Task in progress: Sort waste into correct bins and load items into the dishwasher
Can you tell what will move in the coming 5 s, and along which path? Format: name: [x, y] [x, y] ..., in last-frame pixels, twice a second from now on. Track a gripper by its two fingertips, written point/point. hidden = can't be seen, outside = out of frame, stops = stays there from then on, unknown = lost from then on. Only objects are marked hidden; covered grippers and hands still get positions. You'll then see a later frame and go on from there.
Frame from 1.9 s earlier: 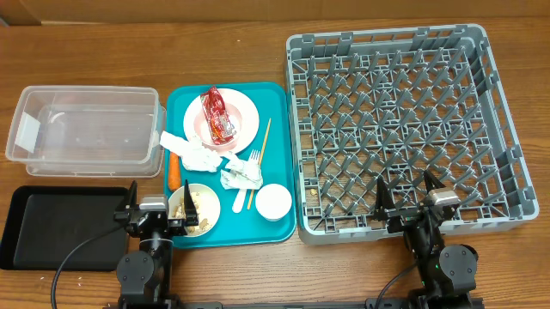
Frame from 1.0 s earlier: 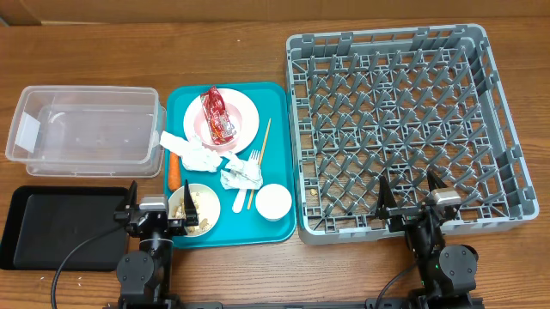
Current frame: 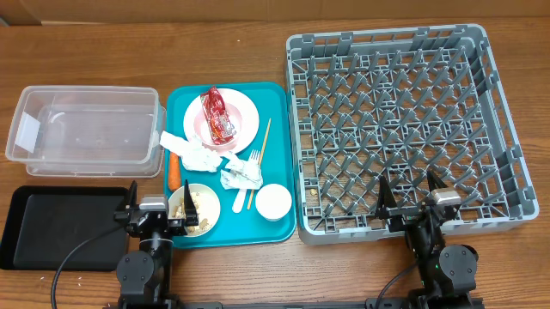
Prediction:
robot's left gripper: [137, 182]/[185, 181] [137, 182]/[185, 181] [137, 182]/[185, 181] [137, 182]/[185, 181] [137, 181]/[186, 181] [118, 187]/[176, 191] [136, 138]/[190, 141] [174, 130]/[210, 126] [205, 119]/[207, 119] [205, 104]/[216, 101] [200, 112]/[218, 108]

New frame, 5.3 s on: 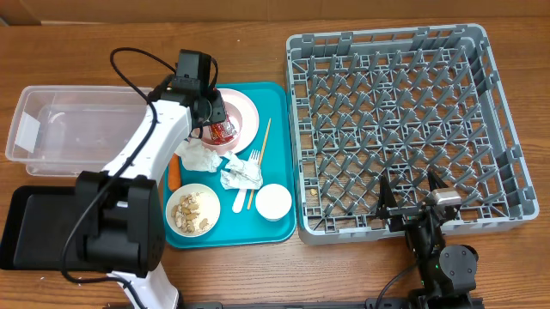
red snack wrapper: [218, 116] [216, 112] [211, 98] [206, 88] hidden hidden hidden hidden [118, 149] hidden [118, 149]
robot's left gripper: [200, 115]/[216, 111] [206, 120]/[218, 117] [212, 117]/[212, 117] [184, 84]/[184, 84] [104, 111]/[104, 111] [84, 139]/[84, 139] [94, 144]/[98, 135] [103, 123]/[111, 114] [164, 112]/[191, 85] [208, 160]/[249, 146] [212, 152]/[253, 141]

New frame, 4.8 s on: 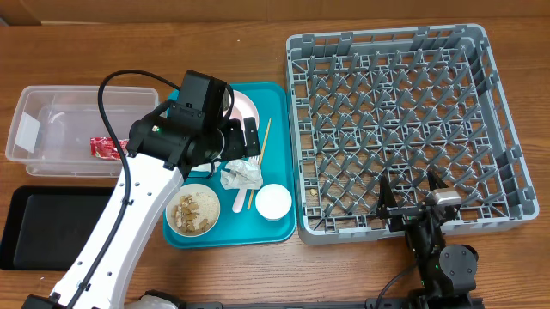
crumpled white napkin: [242, 173] [242, 173] [240, 178] [223, 176] [149, 148] [75, 120] [70, 128] [65, 136] stops
robot's left gripper: [212, 148]/[256, 139] [226, 167]/[260, 158] [241, 174]/[245, 173] [237, 175]/[237, 175] [187, 123]/[187, 123] [67, 116]/[67, 116] [53, 130]/[60, 120] [72, 122]/[76, 115] [136, 140]/[136, 140] [197, 150]/[197, 150] [183, 141]/[214, 136]

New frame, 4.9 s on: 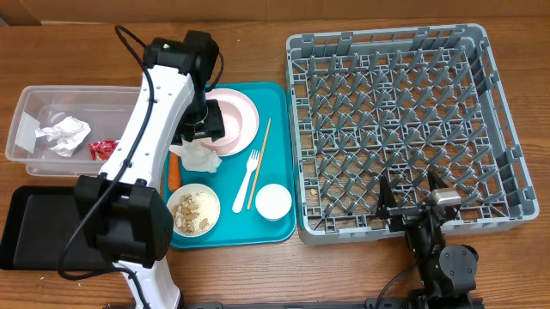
long crumpled white napkin: [192, 153] [192, 153] [192, 153] [194, 161] hidden hidden hidden hidden hidden hidden [106, 127]
robot's left gripper: [183, 144]/[212, 140] [182, 156]/[220, 150] [186, 166]/[223, 160] [203, 171]/[203, 171] [198, 135]/[198, 135] [174, 102]/[174, 102] [155, 93]/[156, 93] [125, 90]/[125, 90] [109, 121]/[109, 121] [115, 129]/[120, 123] [120, 129]/[127, 122]

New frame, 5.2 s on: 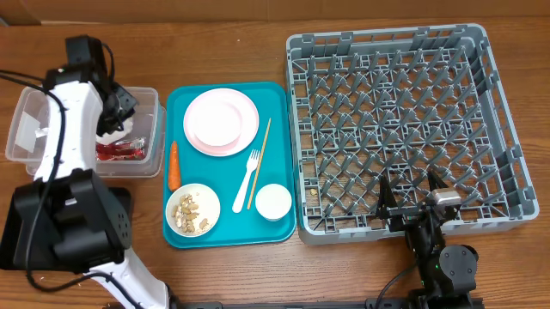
robot's left gripper: [116, 124]/[123, 117] [121, 116]/[128, 108] [164, 155]/[164, 155] [159, 162]/[177, 157] [163, 172]/[180, 168] [166, 173]/[179, 169] [168, 174]/[181, 171] [169, 172]/[180, 169] [169, 175]/[186, 171] [173, 174]/[183, 172] [174, 179]/[184, 177]

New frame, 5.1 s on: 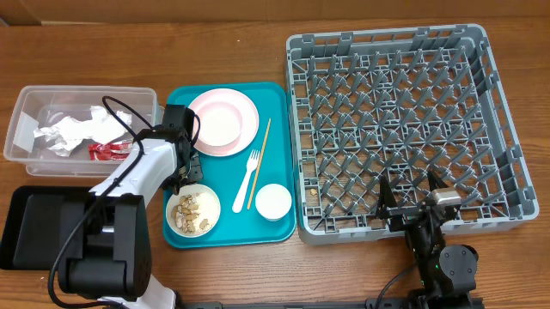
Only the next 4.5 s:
robot's left gripper: [174, 181]/[184, 179] [167, 141]/[177, 139] [140, 161]/[150, 155] [87, 179]/[94, 169] [57, 213]/[60, 202] [77, 221]/[80, 211] [89, 224]/[93, 213] [88, 229]/[96, 208] [81, 202]/[87, 191] [153, 165]/[153, 165]

